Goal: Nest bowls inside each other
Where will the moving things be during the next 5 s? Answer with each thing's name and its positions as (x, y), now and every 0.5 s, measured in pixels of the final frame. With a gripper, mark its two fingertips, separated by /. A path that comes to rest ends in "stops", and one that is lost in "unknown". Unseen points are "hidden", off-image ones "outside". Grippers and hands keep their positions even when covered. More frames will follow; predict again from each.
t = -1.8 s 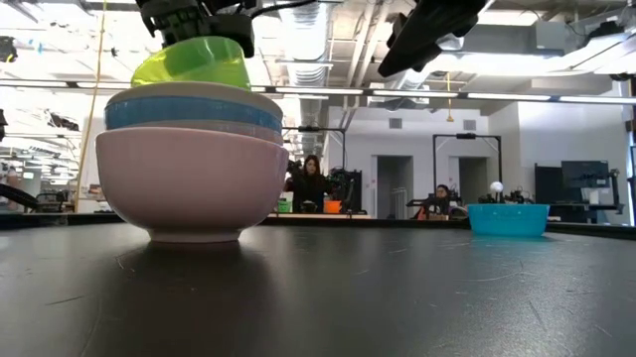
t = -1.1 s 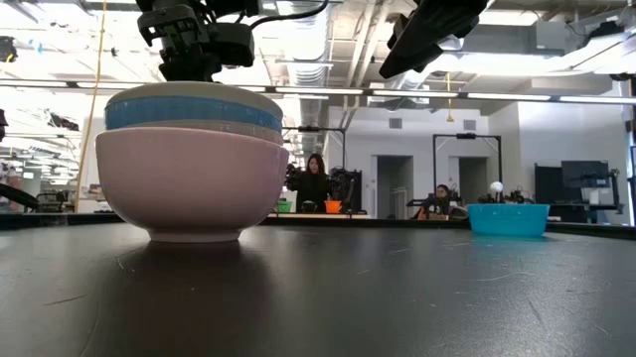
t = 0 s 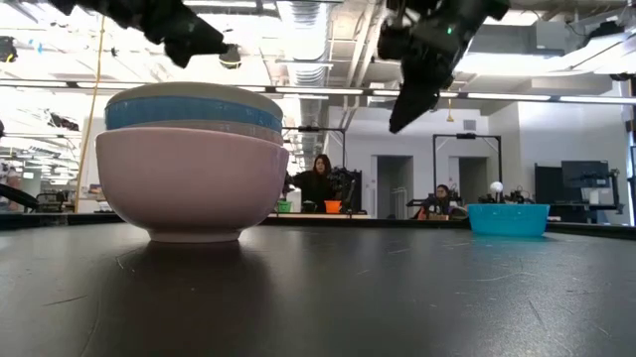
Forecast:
turquoise translucent bowl: (508, 219) (508, 219) (508, 219) (508, 219) (473, 190) (437, 161) (360, 51) (227, 19) (186, 56) (189, 79) (191, 99)
left gripper: (228, 49)/(223, 38) (210, 48)/(204, 36) (193, 47)/(185, 34) (176, 46)/(166, 32) (175, 49)/(165, 34) (174, 52)/(164, 37) (176, 59)/(166, 46) (160, 51)/(153, 39) stops
right gripper: (390, 126)/(394, 132) (432, 154)/(441, 159) (474, 182)/(488, 185) (517, 210)/(535, 212) (490, 181)/(501, 184) (463, 153)/(468, 156) (392, 53)/(396, 59) (262, 20)/(267, 29) (226, 70)/(232, 77) (232, 84)/(238, 90) (244, 85)/(251, 93)

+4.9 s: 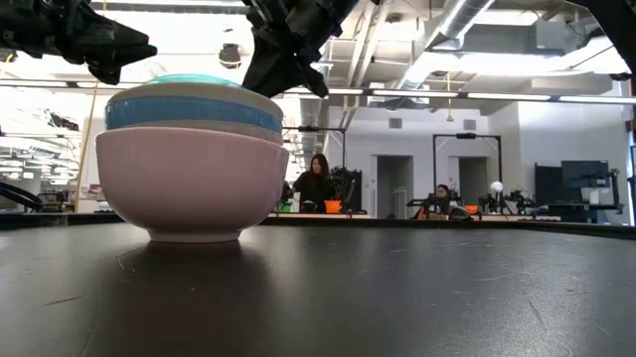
left gripper: (157, 51)/(149, 38) (157, 52)/(148, 38) (157, 51)/(148, 37) (158, 62)/(153, 50) (150, 87)/(151, 82) (152, 91)/(152, 86) stops
right gripper: (237, 95)/(242, 100) (290, 35)/(299, 54) (382, 42)/(384, 59) (456, 100)/(449, 112) (495, 103)/(484, 116) (510, 98)/(497, 110) stops

